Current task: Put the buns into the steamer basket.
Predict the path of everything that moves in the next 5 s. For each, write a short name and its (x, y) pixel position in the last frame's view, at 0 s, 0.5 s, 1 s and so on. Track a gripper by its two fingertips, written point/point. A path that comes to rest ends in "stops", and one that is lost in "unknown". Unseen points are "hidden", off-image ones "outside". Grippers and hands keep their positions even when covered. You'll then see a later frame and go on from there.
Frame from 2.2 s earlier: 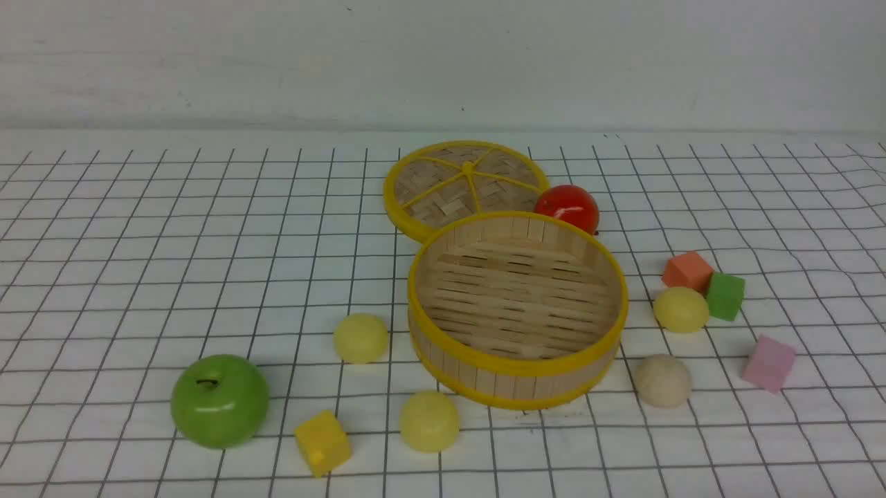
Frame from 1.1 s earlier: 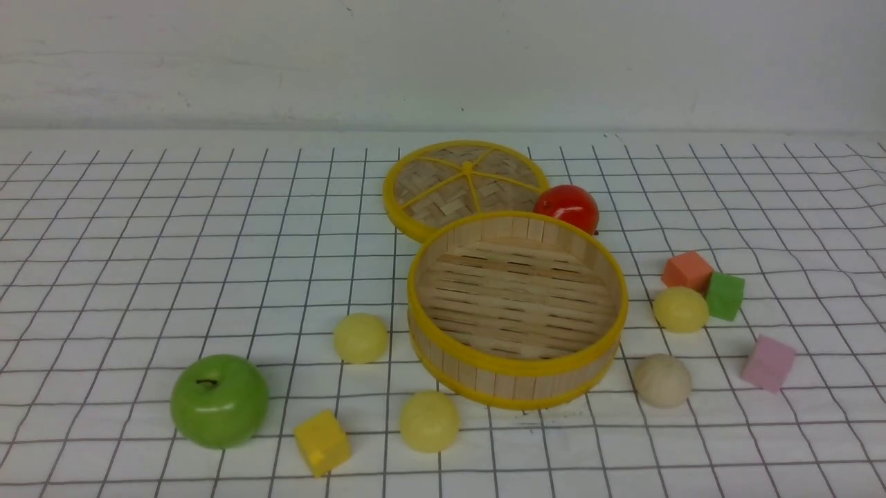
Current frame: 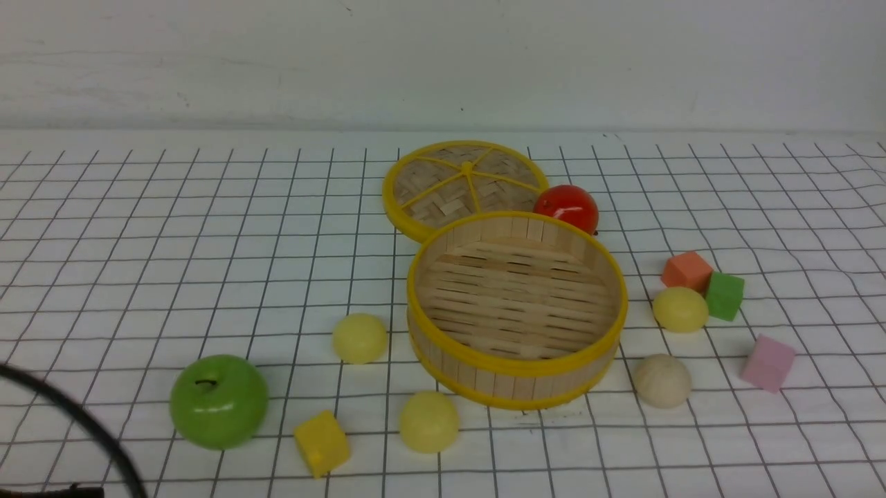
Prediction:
yellow bun: (429, 421) (429, 421) (429, 421) (429, 421) (426, 424) (448, 378) (490, 310) (494, 325) stops
robot's left gripper: outside (270, 473)/(270, 473) (408, 410)/(423, 418) (406, 396)/(446, 415) (415, 402)/(444, 418) (419, 397)/(419, 397) (495, 312)/(504, 316) (411, 244)/(460, 261) (336, 329)/(359, 335) (348, 317)/(379, 326) (351, 326)/(375, 334)

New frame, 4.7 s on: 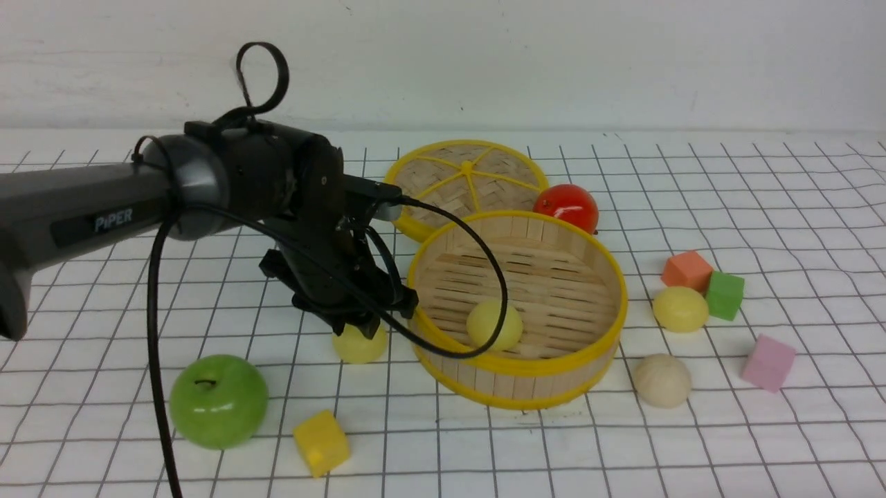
yellow bun: (360, 338) (360, 338) (354, 323) (383, 283) (462, 265) (459, 273) stops
robot's left gripper: (347, 321)/(375, 330) (354, 326)/(372, 332) (359, 325)/(359, 325) (387, 242)/(387, 242) (460, 262)/(462, 263) (428, 224)/(455, 231) (345, 155)/(345, 155) (131, 417)/(131, 417) (79, 458)/(79, 458) stops
robot's right gripper: outside outside outside outside outside outside outside outside (802, 393)/(805, 393) (656, 363)/(684, 361) (657, 366)/(679, 364)

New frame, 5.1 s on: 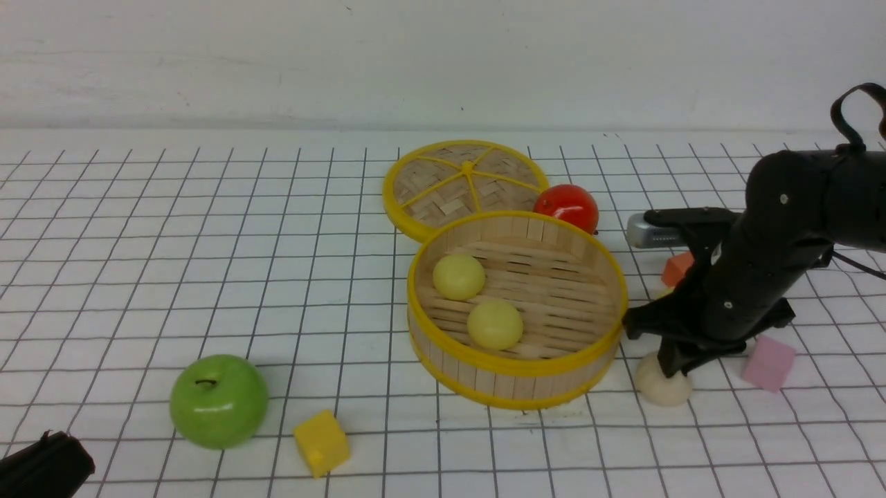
white bun: (664, 379) (681, 347) (617, 335) (552, 324) stops
yellow bun: (680, 308) (680, 308) (680, 308) (680, 308) (680, 308) (679, 308) (647, 299) (596, 284) (545, 269) (534, 266) (534, 266)
robot's right gripper: (661, 366)/(675, 364) (682, 334)/(684, 334) (563, 275)/(567, 274) (562, 290)/(603, 280) (695, 283)/(727, 281) (673, 291)/(702, 290) (682, 304)/(686, 303) (591, 207)/(594, 207) (523, 244)/(554, 245) (659, 257)/(679, 255) (863, 411)/(864, 411)

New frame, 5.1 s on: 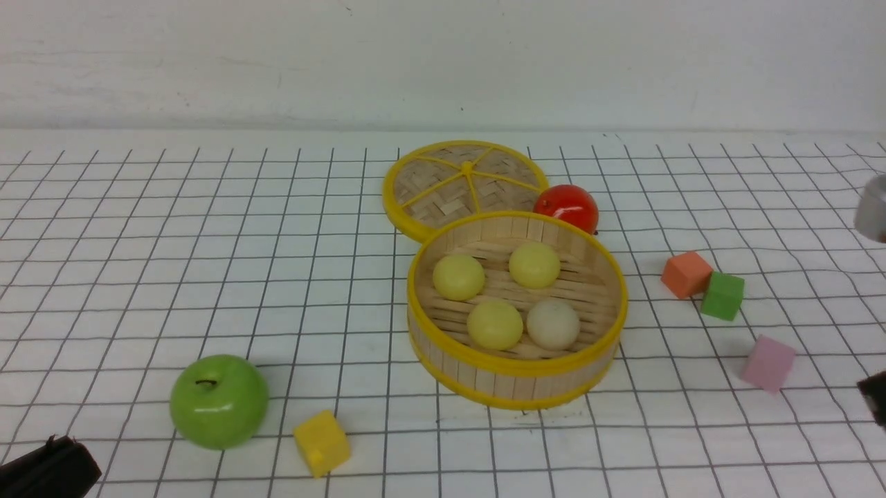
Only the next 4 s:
robot's left gripper: (78, 457)/(84, 461) (76, 456)/(85, 461) (79, 456)/(88, 462) (79, 456)/(88, 462) outside outside stops
robot's right gripper: (885, 409)/(885, 409) outside outside outside stops

